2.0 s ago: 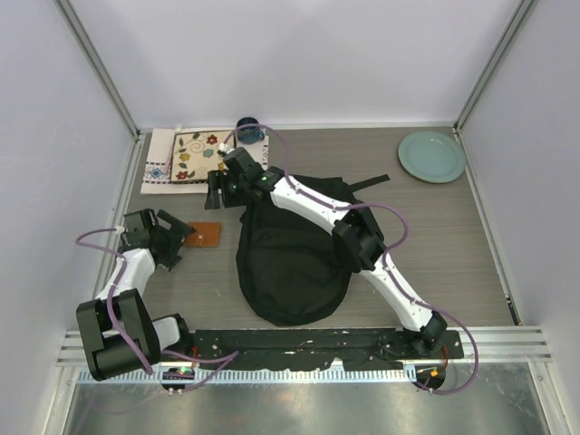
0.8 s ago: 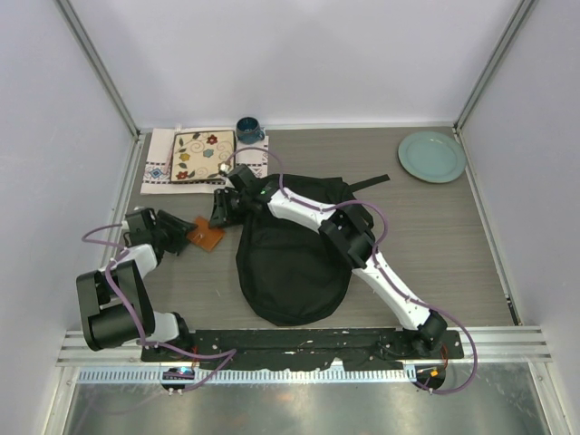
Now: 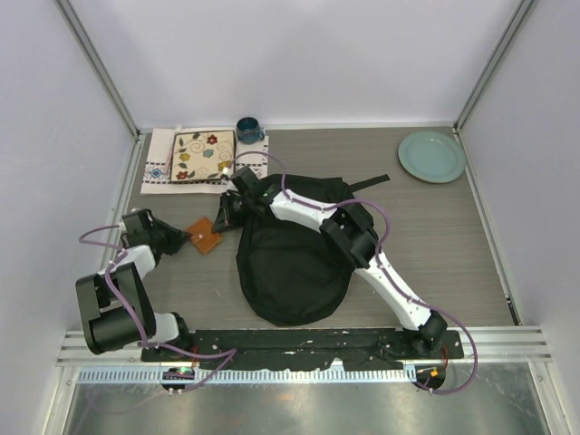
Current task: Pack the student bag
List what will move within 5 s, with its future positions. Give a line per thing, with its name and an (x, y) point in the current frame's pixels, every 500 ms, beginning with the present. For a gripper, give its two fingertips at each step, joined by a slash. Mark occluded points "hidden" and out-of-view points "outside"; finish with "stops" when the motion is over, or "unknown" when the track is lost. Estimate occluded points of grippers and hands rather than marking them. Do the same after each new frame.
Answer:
brown leather wallet: (205, 236) (201, 232) (231, 230) (254, 227) (257, 226) (257, 227) (257, 227) (257, 229) (270, 233) (275, 230) (280, 233)
robot's left gripper: (190, 235)/(190, 235) (177, 236)/(191, 213) (195, 237)/(204, 217) (233, 235)/(244, 223) (240, 228)/(250, 220) (246, 219)/(250, 215) (253, 222)/(257, 219) (255, 222)/(256, 222) (269, 226)/(270, 226) (275, 224)/(275, 224) (279, 226)/(280, 226)
robot's right gripper: (213, 233)/(214, 233) (212, 229)/(213, 229) (246, 230)/(246, 231) (267, 227)/(268, 227) (271, 228)/(271, 229) (270, 229)/(271, 229) (267, 226)/(273, 230) (270, 223)/(280, 230) (281, 229)/(291, 235) (283, 237)/(287, 241) (286, 234)/(288, 236)

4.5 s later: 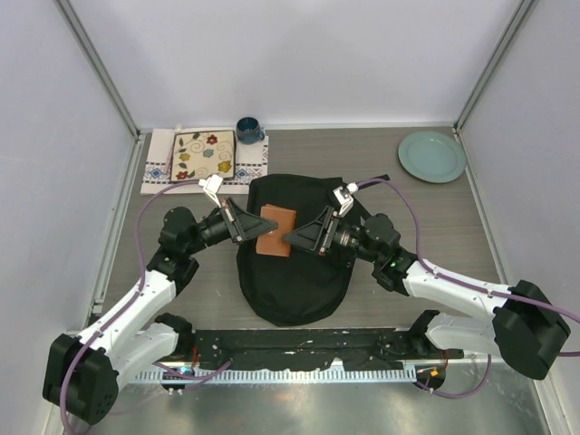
brown leather wallet: (275, 230) (280, 233) (285, 235) (317, 236) (366, 234) (385, 232) (387, 233) (387, 235) (386, 236) (384, 237) (361, 245)
robot's left gripper: (275, 224)/(276, 224) (280, 226)/(280, 226) (282, 227)/(283, 227) (265, 226)/(278, 220) (276, 205)/(300, 208) (271, 209)/(294, 220) (273, 221)/(295, 236) (274, 225)/(294, 240) (283, 227)/(292, 234) (283, 224)/(284, 225) (287, 218)/(287, 218)
robot's right gripper: (283, 237)/(287, 240) (286, 234)/(288, 236) (287, 236)/(287, 237) (321, 235)/(322, 236) (369, 239)/(370, 240) (388, 238)/(389, 239) (388, 239)/(389, 240) (387, 240)/(388, 241) (387, 241)/(388, 242) (386, 242)/(387, 243) (363, 249)/(364, 249)

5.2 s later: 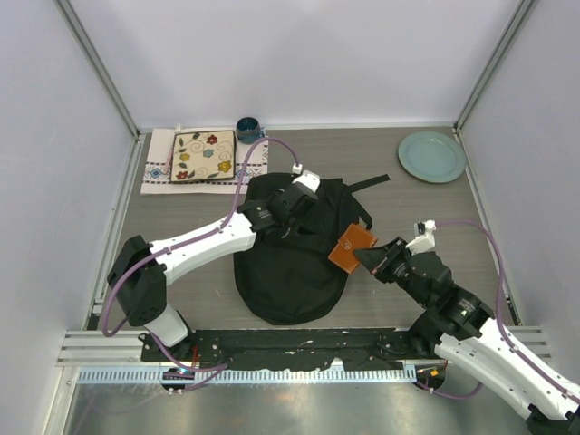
brown leather wallet: (353, 248) (331, 250) (309, 251) (303, 252) (299, 248) (306, 242) (315, 238) (324, 236) (329, 235) hidden (303, 237)
black backpack: (295, 247) (298, 248) (300, 249) (301, 249) (301, 249) (303, 250) (308, 252) (316, 254) stops
robot's left gripper: (289, 220)/(290, 220) (296, 221)/(297, 221) (299, 223)/(299, 223) (298, 223)/(298, 223) (298, 223)/(298, 223) (299, 225)/(299, 225) (305, 225)/(305, 225) (312, 228)/(312, 228) (313, 230)/(314, 230) (308, 228)/(308, 228) (298, 232)/(298, 232)
robot's right gripper: (355, 253)/(356, 253) (325, 261)/(326, 261) (311, 254)/(311, 255) (307, 255)/(307, 256) (302, 249)/(302, 250) (309, 243)/(308, 244) (322, 235)/(322, 236) (330, 232)/(330, 233) (319, 229)/(320, 230) (301, 226)/(306, 230) (319, 226)/(327, 230)

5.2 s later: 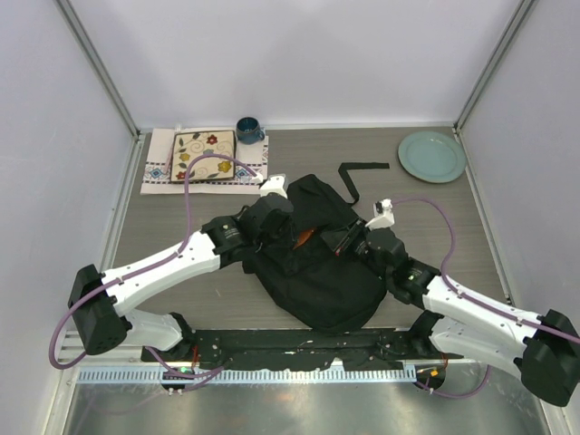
robot's right gripper: (323, 235)/(325, 236) (312, 243)/(313, 243) (299, 234)/(300, 235) (322, 226)/(332, 229) (327, 226)/(339, 229) (323, 230)/(335, 233) (320, 229)/(332, 233) (323, 227)/(333, 232) (327, 231)/(336, 236) (330, 230)/(330, 231) (323, 232)/(332, 238)

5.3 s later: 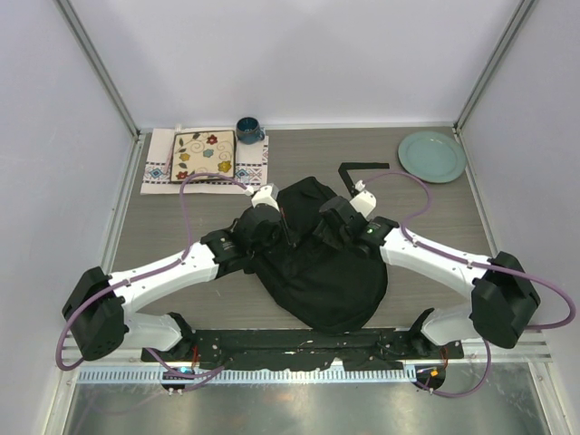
black backpack: (317, 256) (315, 254) (306, 249) (304, 248) (311, 254) (318, 260) (322, 264) stops
robot's left gripper: (299, 236)/(299, 236) (298, 235)/(298, 235) (292, 242)/(292, 241) (289, 242)/(289, 242) (290, 243)/(290, 243) (305, 245)/(305, 245) (311, 260)/(313, 261) (296, 250)/(312, 255) (276, 251)/(295, 251) (246, 277)/(264, 269) (263, 281)/(277, 272)
robot's right gripper: (318, 229)/(331, 237) (312, 227)/(327, 235) (310, 224)/(320, 229) (314, 226)/(314, 226) (324, 235)/(325, 235) (334, 239)/(334, 239) (332, 230)/(343, 235) (339, 226)/(355, 233) (338, 228)/(351, 233) (361, 218)/(386, 228) (361, 256)/(381, 264)

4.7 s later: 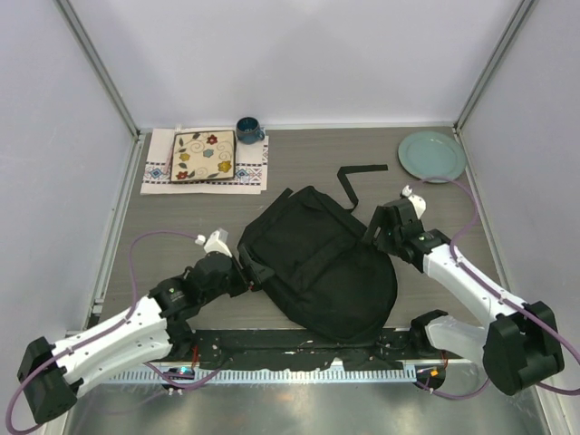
black backpack: (321, 265) (318, 266) (301, 244) stops
robot's left gripper: (254, 280)/(272, 270) (270, 275)/(274, 272) (255, 241)/(256, 240) (252, 241)/(265, 232) (264, 260)/(273, 253) (265, 261)/(269, 258) stops
robot's right gripper: (366, 237)/(391, 247) (360, 264)/(371, 268) (339, 246)/(354, 252) (309, 218)/(328, 221) (277, 223)/(294, 222) (276, 239)/(290, 237) (276, 244)/(290, 242) (271, 246)/(282, 246) (273, 242)/(281, 242) (278, 242)/(278, 242) (281, 236)/(281, 236)

